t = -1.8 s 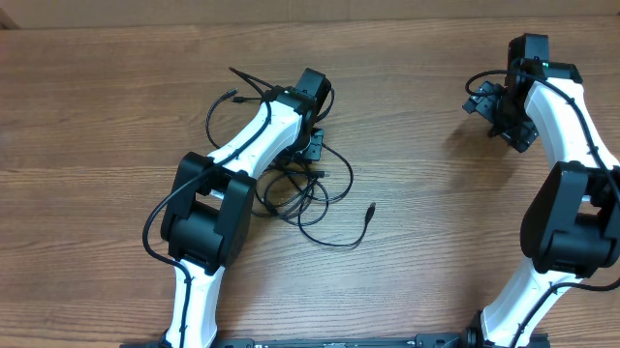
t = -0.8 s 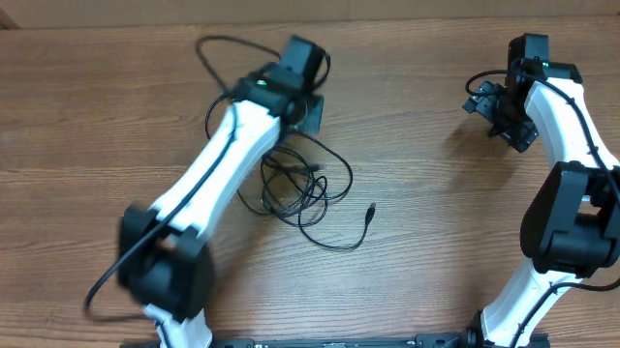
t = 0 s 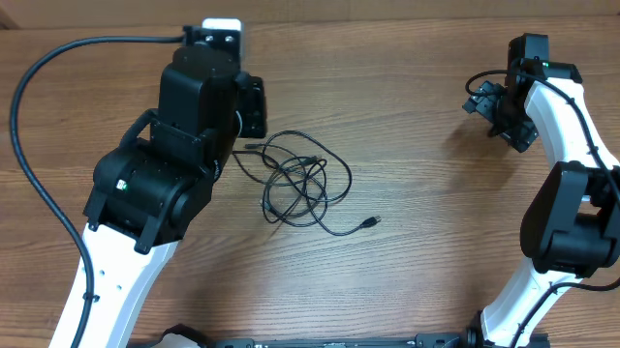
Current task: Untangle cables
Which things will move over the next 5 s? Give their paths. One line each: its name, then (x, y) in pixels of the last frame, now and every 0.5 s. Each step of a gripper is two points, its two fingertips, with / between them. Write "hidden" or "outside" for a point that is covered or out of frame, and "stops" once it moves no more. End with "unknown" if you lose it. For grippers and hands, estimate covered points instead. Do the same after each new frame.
black cable: (279, 176) (270, 172) (274, 177) (274, 177) (273, 177) (279, 178) (294, 187) (305, 201) (319, 213) (306, 208) (295, 215)
black USB cable: (311, 193) (311, 193) (311, 193) (311, 193) (311, 193) (316, 188) (325, 183) (326, 183) (326, 185) (325, 185) (312, 189)
black cable with silver plug: (286, 155) (286, 155) (286, 155) (286, 155) (286, 155) (291, 153) (300, 149) stops
robot's left gripper: (237, 77)/(237, 77) (198, 65)/(198, 65) (259, 93)/(259, 93) (260, 98)/(260, 98) (259, 102)/(259, 102) (171, 109)/(172, 109) (120, 121)/(120, 121) (230, 167)/(230, 167) (296, 193)/(296, 193) (273, 174)/(273, 174) (270, 181)/(270, 181)
robot's right gripper: (474, 112)/(509, 140) (386, 140)/(400, 150) (312, 157)/(328, 164) (299, 150)/(321, 169) (287, 166)/(292, 170) (379, 157)/(379, 157) (436, 153)/(441, 156) (416, 158)/(425, 164) (365, 135)/(403, 158) (371, 174)/(398, 188) (334, 209)/(349, 217)

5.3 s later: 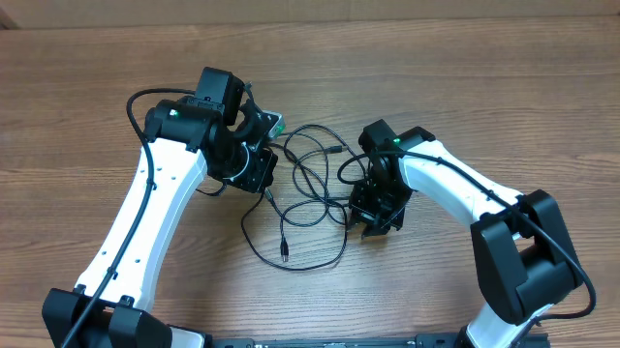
black cable: (296, 216) (296, 215) (296, 215) (296, 215) (295, 211) (267, 185) (260, 157) (260, 155) (253, 150) (246, 144) (242, 142)
black USB cable: (312, 189) (312, 189) (312, 189) (312, 189) (312, 189) (298, 182) stops
robot's left gripper: (271, 181)/(271, 181) (270, 180)/(272, 180) (270, 179)/(272, 179) (271, 178)/(271, 179) (271, 178)/(272, 178) (241, 166)/(241, 166) (277, 124)/(277, 124) (278, 120)/(278, 120) (275, 134)/(276, 134) (275, 128)/(278, 124) (277, 127)/(279, 123)
robot's right gripper: (350, 231)/(361, 236) (319, 216)/(352, 223) (312, 246)/(331, 249) (320, 241)/(351, 246) (320, 225)/(320, 225) (300, 136)/(300, 136) (275, 136)/(275, 136) (278, 145)/(278, 145) (293, 143)/(293, 143) (272, 152)/(272, 152) (278, 145)/(278, 145)

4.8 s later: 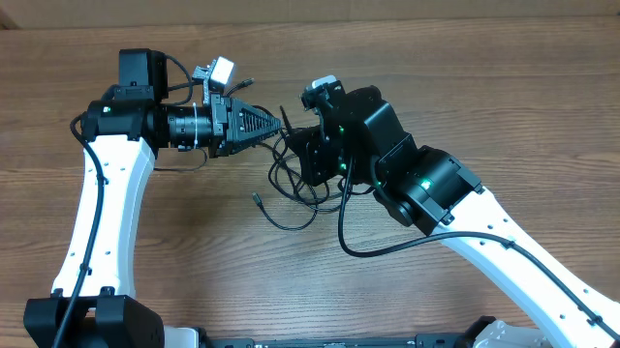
black cable: (244, 142) (238, 141) (215, 118) (168, 138) (133, 137) (118, 122) (114, 119) (112, 121) (109, 132) (107, 137) (94, 148)
robot's left gripper: (277, 127)/(279, 123) (278, 125)/(278, 125) (256, 133)/(256, 133) (169, 116)/(169, 116) (70, 117)/(72, 114) (124, 104)/(135, 95) (139, 134)/(157, 124) (147, 138)/(147, 138) (57, 145)/(57, 145) (64, 171)/(92, 141) (100, 168)/(100, 168)
robot's right gripper: (289, 140)/(289, 140) (262, 161)/(262, 161) (309, 148)/(356, 141) (326, 144)/(374, 141) stops

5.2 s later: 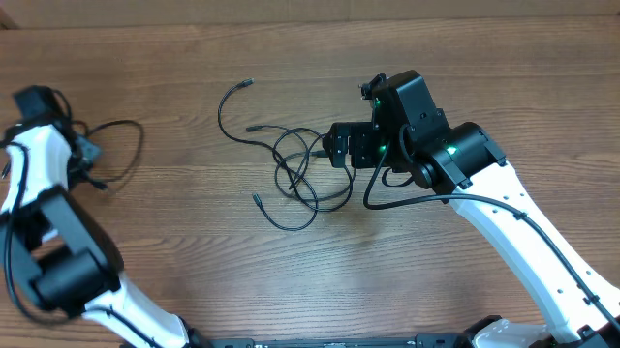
black cable: (85, 155) (79, 174) stops
black USB cable: (298, 180) (298, 180) (298, 180) (299, 180) (300, 180) (300, 180) (300, 180) (301, 166) (307, 95) (304, 58) (274, 147)
black cable with silver plug: (288, 152) (288, 152) (288, 152) (288, 152) (288, 152) (288, 152) (288, 152) (290, 149) (302, 133) (311, 120) (311, 123)
robot's left gripper: (77, 175)/(77, 175) (58, 193)/(79, 165) (140, 143)/(140, 142) (237, 165)/(238, 164) (276, 187)/(282, 186) (299, 178)/(314, 182) (295, 154)/(315, 160) (301, 185)/(301, 185) (333, 7)/(333, 7) outside (298, 114)/(298, 114)
robot's right gripper: (327, 143)/(375, 141) (327, 143)/(375, 141) (326, 143)/(375, 141) (327, 143)/(375, 141) (349, 129)/(397, 132) (460, 108)/(502, 134) stops

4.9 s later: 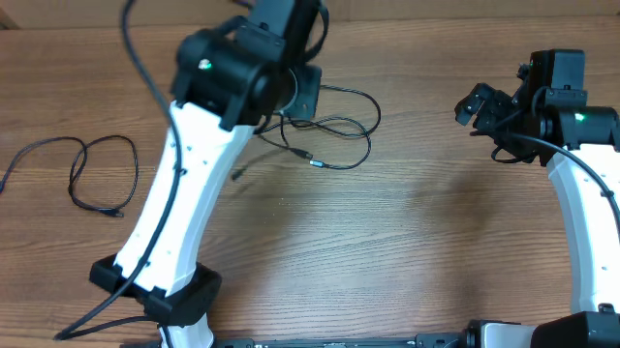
black USB cable: (271, 137) (284, 184) (309, 182) (324, 181) (325, 181) (325, 181) (325, 181) (325, 181) (327, 179) (331, 183) (335, 190)
robot's left gripper: (295, 93)/(295, 93) (297, 183)/(298, 183) (305, 223)/(337, 234) (306, 169)/(319, 171) (300, 154)/(315, 148) (292, 149)/(309, 135) (289, 157)/(305, 143) (286, 152)/(298, 142) (286, 154)/(286, 154) (302, 182)/(302, 182) (288, 208)/(303, 211)

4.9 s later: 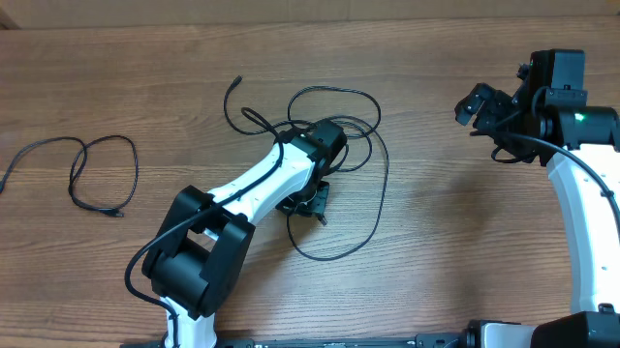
black USB cable: (335, 190) (335, 190) (338, 191) (341, 186) (311, 158) (222, 127) (132, 135) (108, 164) (102, 176) stops
robot's left gripper: (294, 210)/(300, 211) (279, 199)/(316, 203) (292, 198)/(308, 197) (299, 197)/(299, 197) (311, 132)/(311, 132) (197, 79)/(197, 79) (91, 90)/(92, 90) (57, 173)/(57, 172) (44, 198)/(59, 172) (78, 167)/(78, 167) (186, 125)/(190, 123)

